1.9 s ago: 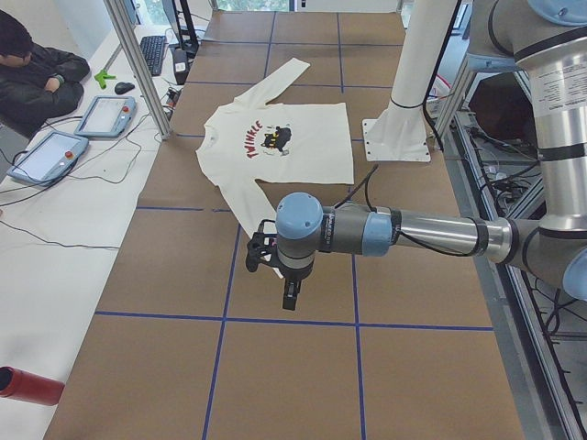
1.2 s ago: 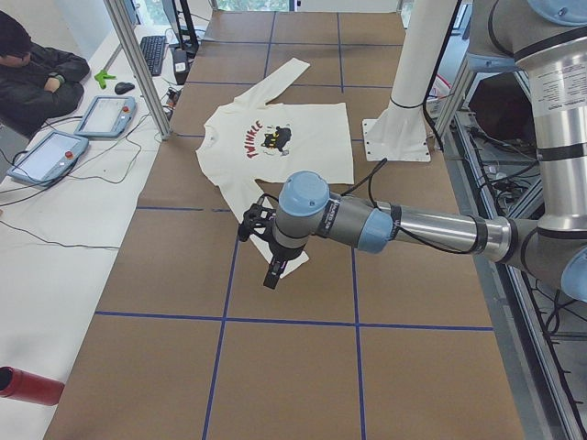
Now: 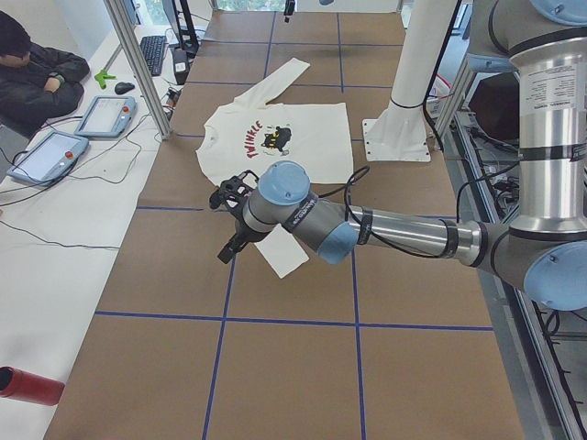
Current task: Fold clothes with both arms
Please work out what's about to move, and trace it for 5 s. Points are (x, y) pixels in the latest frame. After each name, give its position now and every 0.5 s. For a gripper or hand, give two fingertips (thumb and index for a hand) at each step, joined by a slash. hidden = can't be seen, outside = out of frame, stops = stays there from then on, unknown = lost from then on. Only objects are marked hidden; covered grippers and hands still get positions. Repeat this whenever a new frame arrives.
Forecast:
robot's right gripper: (286, 27)/(285, 21) (288, 55)/(289, 49) (292, 60)/(292, 56) (293, 61)/(293, 57) (293, 62)/(293, 58) (292, 61)/(292, 61) (288, 57)/(288, 57) (267, 58)/(267, 58) (243, 62)/(243, 62) (225, 81)/(225, 81) (231, 116)/(231, 115)

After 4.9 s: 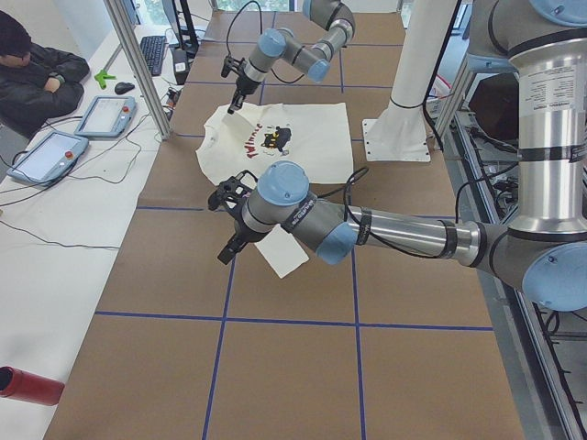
robot's left gripper: (226, 257)/(248, 233) (227, 258)/(249, 233) (228, 259)/(250, 234) (228, 259)/(250, 235) (228, 259)/(249, 234) (230, 243)/(254, 223) (258, 245)/(279, 226) (284, 249)/(302, 230) (295, 258)/(311, 241) (298, 264)/(313, 249) (295, 266)/(309, 252)
robot's right gripper: (228, 110)/(228, 110) (243, 135)/(243, 135) (242, 138)/(242, 138) (240, 142)/(243, 135) (228, 126)/(236, 112) (221, 80)/(227, 67) (234, 52)/(234, 42) (252, 36)/(248, 27) (265, 27)/(260, 19) stops

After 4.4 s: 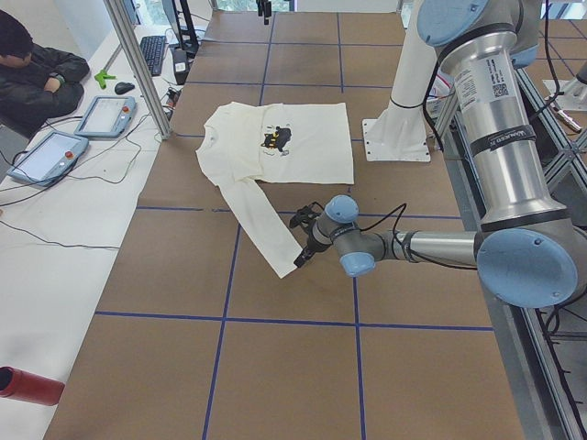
cream long-sleeved shirt: (271, 158) (271, 158) (271, 158) (271, 156) (271, 153) (272, 149) (273, 146) stops
robot's left gripper: (298, 264)/(313, 248) (296, 266)/(310, 251) (297, 263)/(305, 255) (296, 244)/(296, 244) (262, 208)/(262, 207) (229, 157)/(230, 156) (223, 104)/(223, 104) (243, 95)/(244, 95) (256, 97)/(256, 96) (256, 99)/(262, 88) (246, 114)/(259, 103)

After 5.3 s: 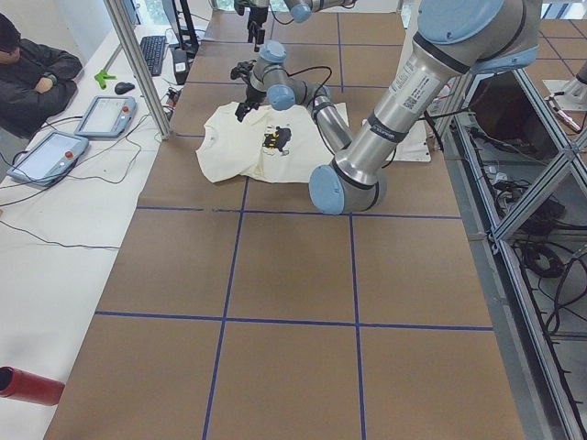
seated person's hand: (43, 90)/(37, 90) (56, 81)/(57, 80) (73, 70)/(84, 66) (75, 71)/(86, 70) (76, 72)/(88, 73) (77, 73)/(89, 75) stops
robot's left gripper: (239, 122)/(254, 111) (235, 137)/(252, 126) (239, 143)/(255, 131) (240, 146)/(257, 133) stops
robot's right gripper: (256, 55)/(250, 46) (253, 84)/(250, 72) (259, 100)/(257, 85) (252, 115)/(249, 100) (251, 122)/(248, 108) (255, 126)/(252, 114) (254, 125)/(252, 114) (254, 125)/(252, 115) (254, 125)/(252, 115) (254, 124)/(252, 116) (252, 120)/(252, 118)

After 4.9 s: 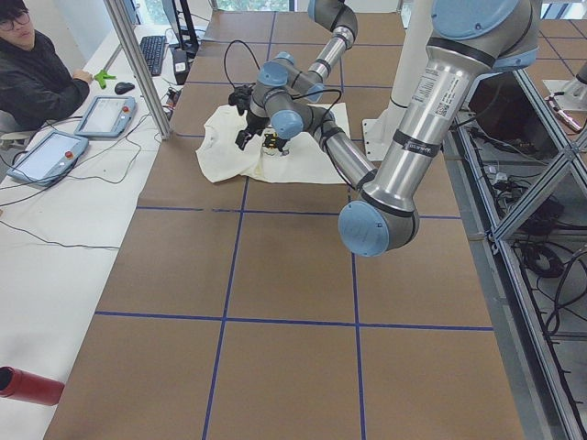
robot's left gripper: (242, 149)/(258, 136) (242, 148)/(258, 135) (242, 148)/(258, 135) (242, 148)/(259, 135) (244, 142)/(260, 128) (264, 141)/(274, 123) (309, 145)/(311, 125) (338, 162)/(335, 149) (342, 179)/(339, 168) (347, 182)/(345, 172) (348, 185)/(345, 175)
robot's right gripper: (253, 121)/(252, 118) (247, 113)/(247, 113) (245, 102)/(244, 102) (243, 102)/(241, 98) (247, 98)/(242, 85) (278, 85)/(277, 75) (318, 84)/(321, 78) (333, 87)/(337, 83) stops

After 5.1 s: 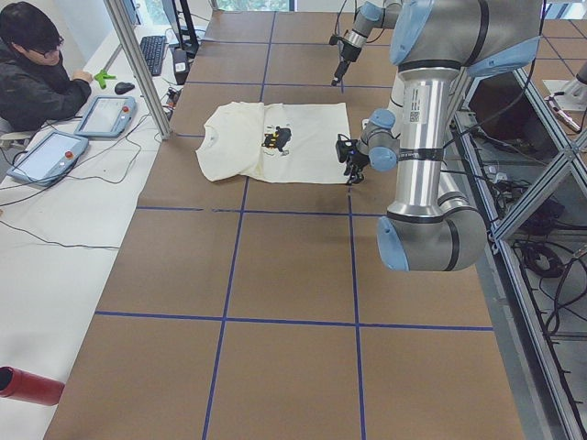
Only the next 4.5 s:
seated person's hand: (78, 73)/(91, 77) (78, 74)/(91, 77) (78, 74)/(91, 78) (70, 77)/(80, 81) (62, 79)/(69, 84) (55, 81)/(59, 87) (52, 81)/(57, 88) (50, 82)/(53, 88) (50, 84)/(50, 88) (50, 86)/(46, 88)
robot's left gripper: (348, 185)/(345, 176) (348, 184)/(346, 176) (347, 184)/(346, 177) (347, 184)/(346, 178) (349, 185)/(348, 179) (351, 183)/(350, 180) (351, 179)/(351, 179) (349, 169)/(349, 168) (347, 166)/(347, 165) (346, 164)/(346, 163)
robot's right gripper: (333, 87)/(337, 84) (333, 87)/(337, 84) (333, 87)/(337, 84) (333, 87)/(337, 84) (333, 87)/(337, 84) (333, 87)/(337, 84) (333, 88)/(337, 85) (332, 93)/(337, 88) (335, 97)/(339, 92) (339, 106)/(342, 101)

